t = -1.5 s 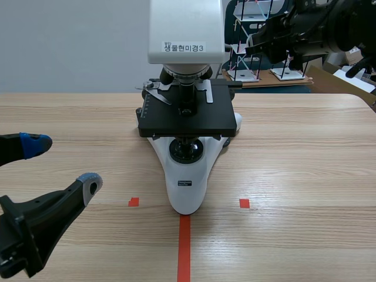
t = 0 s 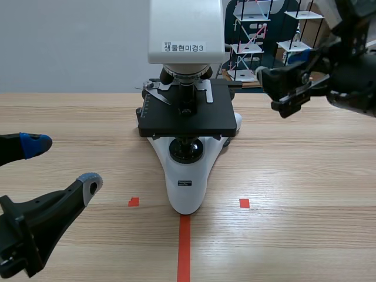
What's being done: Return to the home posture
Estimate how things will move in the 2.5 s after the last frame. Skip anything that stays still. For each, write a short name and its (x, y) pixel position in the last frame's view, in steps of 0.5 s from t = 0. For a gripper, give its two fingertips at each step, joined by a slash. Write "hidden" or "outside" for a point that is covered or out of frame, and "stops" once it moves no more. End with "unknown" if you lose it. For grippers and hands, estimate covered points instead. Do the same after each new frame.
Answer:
robot's right gripper: (268, 70)/(296, 60) (277, 140)/(331, 103) (263, 183)/(317, 132) (263, 180)/(317, 129) stops

